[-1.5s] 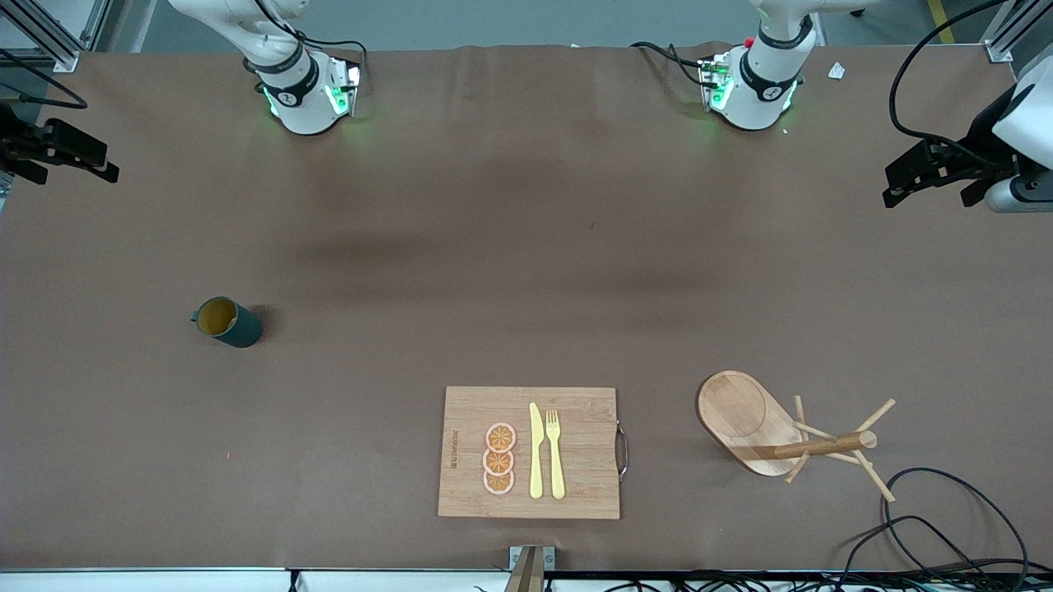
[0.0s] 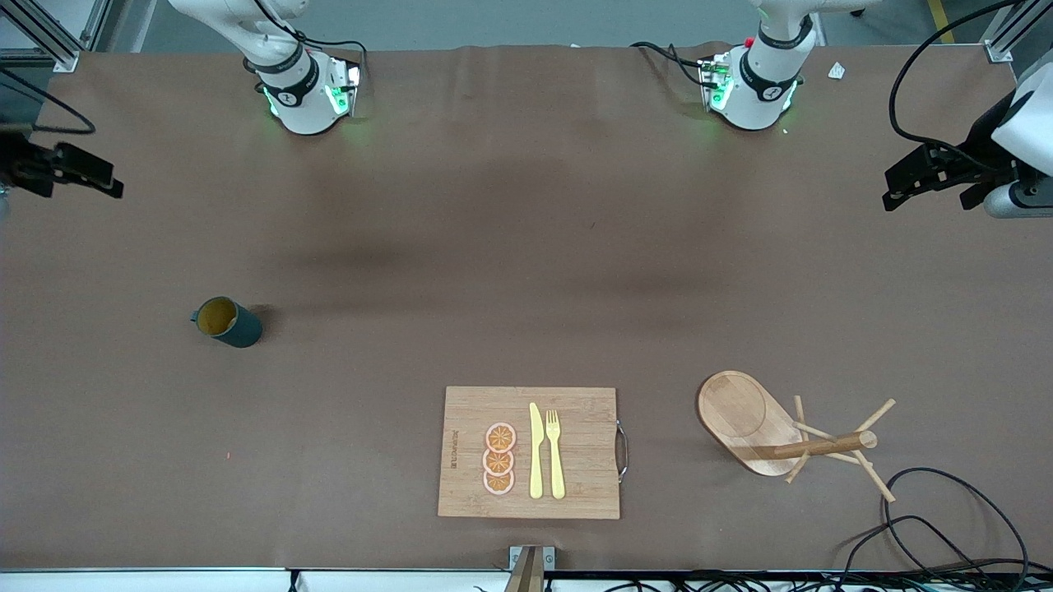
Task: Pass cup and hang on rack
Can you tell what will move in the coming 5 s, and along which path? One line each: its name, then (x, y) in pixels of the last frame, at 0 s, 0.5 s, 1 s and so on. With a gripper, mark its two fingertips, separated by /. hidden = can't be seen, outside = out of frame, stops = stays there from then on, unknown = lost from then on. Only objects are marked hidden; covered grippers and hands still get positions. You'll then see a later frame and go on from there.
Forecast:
dark teal mug: (227, 322) (227, 322) (227, 322) (227, 322) (227, 322) (234, 324) (267, 322) (342, 310) (447, 295) (498, 284) (534, 271)
robot's left gripper: (888, 205)/(959, 204) (888, 218)/(959, 216) (880, 237)/(949, 235) (888, 236)/(957, 234) (913, 238)/(981, 233) (926, 238)/(995, 231) (929, 234)/(999, 227) (924, 234)/(993, 228) (918, 242)/(987, 237) (872, 257)/(940, 255) (831, 263)/(895, 256)
robot's right gripper: (53, 190)/(118, 191) (108, 274)/(165, 265) (157, 321)/(199, 294) (175, 344)/(211, 316) (198, 344)/(219, 327) (214, 336)/(216, 334) (242, 331)/(244, 330) (323, 315)/(325, 315) (426, 298)/(428, 298) (479, 289)/(481, 289) (518, 273)/(520, 272)

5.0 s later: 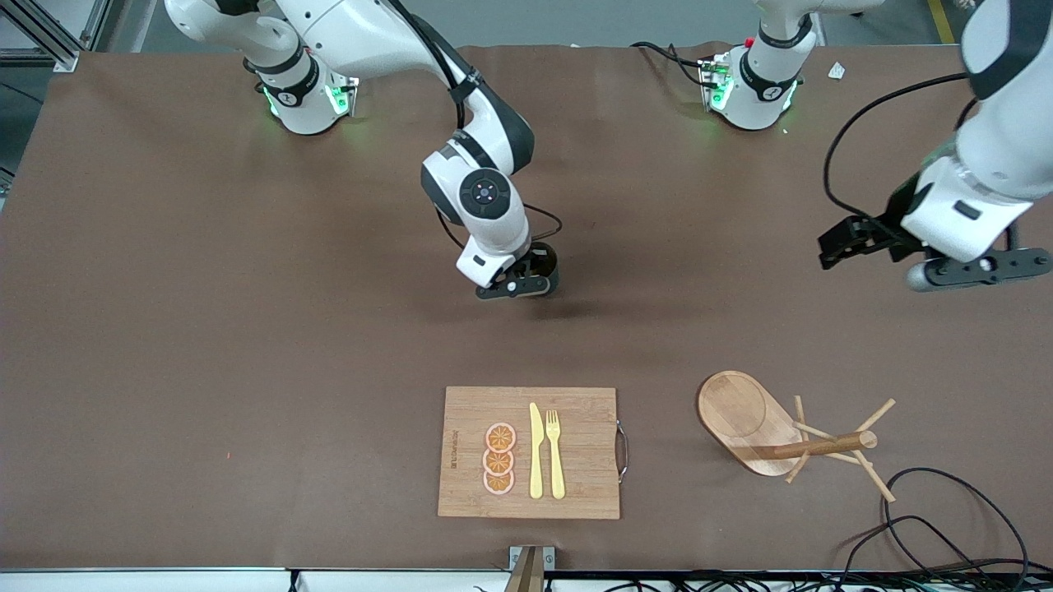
robot's left gripper: (826, 263)/(890, 256) (776, 278)/(835, 263) (719, 276)/(774, 255) (653, 269)/(704, 244) (578, 270)/(625, 243) (522, 287)/(560, 259) (499, 268)/(533, 239) (510, 260)/(540, 231) (519, 264)/(544, 234) (523, 266)/(543, 244) (528, 268)/(542, 253)
robot's right gripper: (519, 272)/(521, 272) (521, 267)/(535, 265) (507, 273)/(548, 266) (454, 268)/(502, 267) (329, 287)/(380, 289) (220, 309)/(273, 300) (169, 309)/(224, 295) (148, 315)/(206, 301) (103, 292)/(163, 279) (101, 270)/(163, 264) (81, 223)/(145, 220)

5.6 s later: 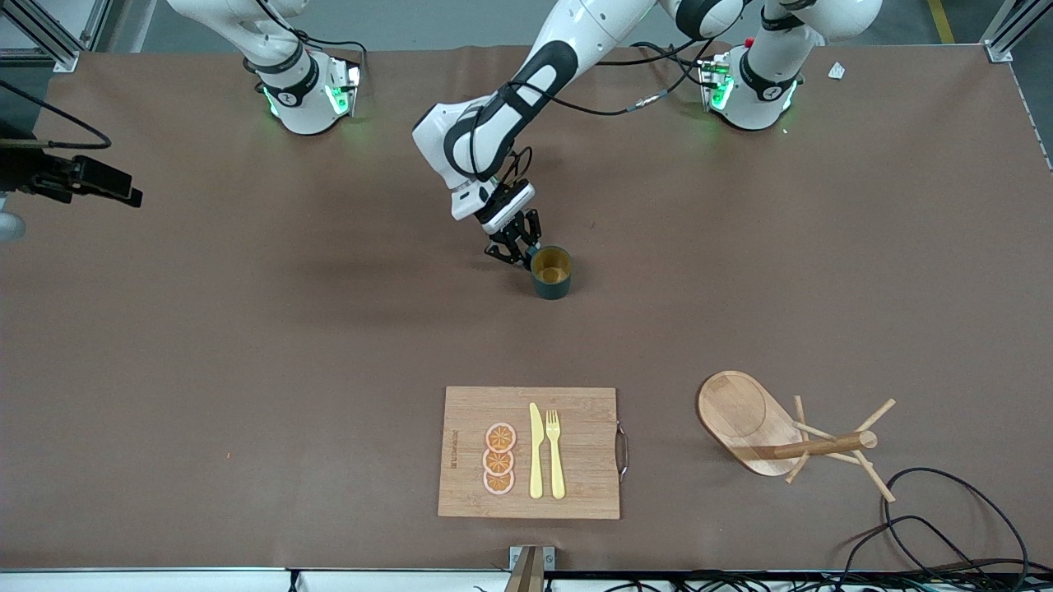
dark teal mug: (551, 273) (552, 283) (567, 292) (616, 300) (685, 335) (726, 361) (758, 386) (765, 411) (775, 420) (787, 426) (797, 431)
robot's left gripper: (531, 268)/(541, 259) (533, 277)/(540, 271) (540, 285)/(546, 277) (584, 289)/(590, 279) (660, 322)/(664, 310) (711, 348)/(713, 336) (756, 376)/(755, 362) (767, 400)/(765, 387) (779, 410)/(776, 397) (789, 415)/(786, 402) (803, 423)/(799, 410)
robot's right gripper: (72, 195)/(137, 198) (64, 177)/(129, 180) (66, 176)/(132, 179) (59, 181)/(126, 181) (58, 181)/(126, 181) (58, 181)/(126, 181) (59, 180)/(126, 181) (59, 180)/(126, 181) (59, 180)/(126, 181) (58, 182)/(125, 182) (51, 185)/(119, 182)

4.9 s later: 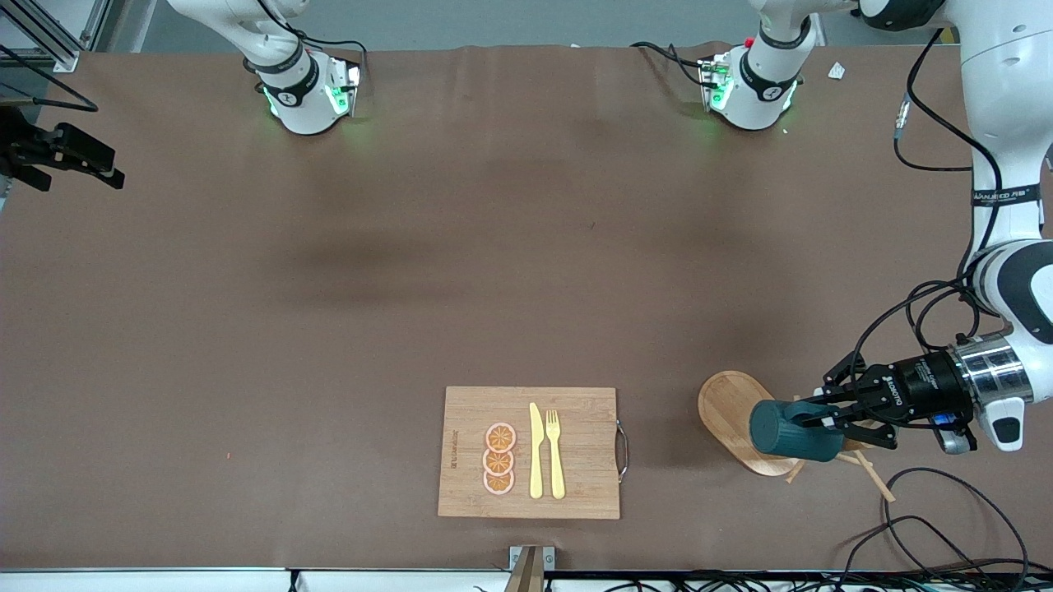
robot's left gripper: (803, 422)/(799, 409) (807, 425)/(802, 412) (810, 427)/(806, 414) (811, 430)/(805, 411) (830, 448)/(810, 393) (841, 414)/(828, 359) (831, 347)/(846, 303) (835, 283)/(885, 255) (894, 227)/(964, 220) (888, 207)/(959, 205) (868, 207)/(939, 208)

